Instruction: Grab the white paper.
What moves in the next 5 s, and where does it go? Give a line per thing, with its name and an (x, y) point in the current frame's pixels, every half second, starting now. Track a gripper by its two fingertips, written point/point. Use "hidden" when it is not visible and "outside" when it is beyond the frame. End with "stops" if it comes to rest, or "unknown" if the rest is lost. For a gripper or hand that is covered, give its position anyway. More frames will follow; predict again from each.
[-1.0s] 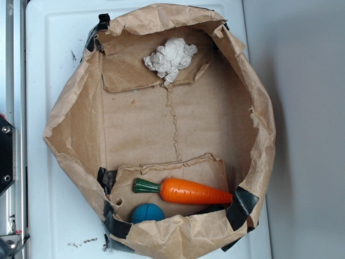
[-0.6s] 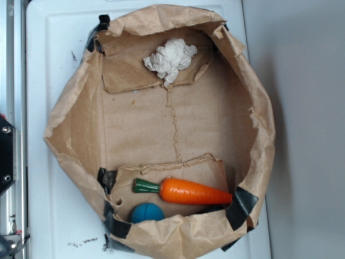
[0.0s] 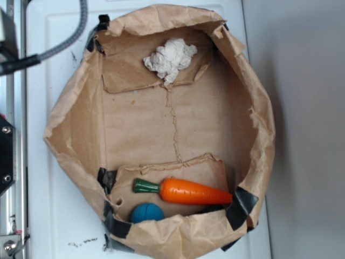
black robot gripper: outside outside outside (148, 69)/(188, 65) (145, 68)/(184, 59) (141, 67)/(178, 49) (152, 79)/(187, 56) (156, 72)/(192, 49) (151, 63)/(187, 40) (155, 65)/(183, 49) (160, 68)/(179, 57)

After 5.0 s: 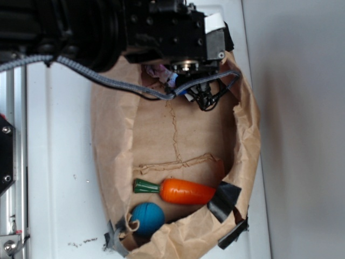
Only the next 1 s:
crumpled white paper: (169, 66) (152, 75) (136, 84)
black robot gripper: (160, 68)/(179, 57) (144, 75)/(164, 66) (128, 82)/(149, 74)

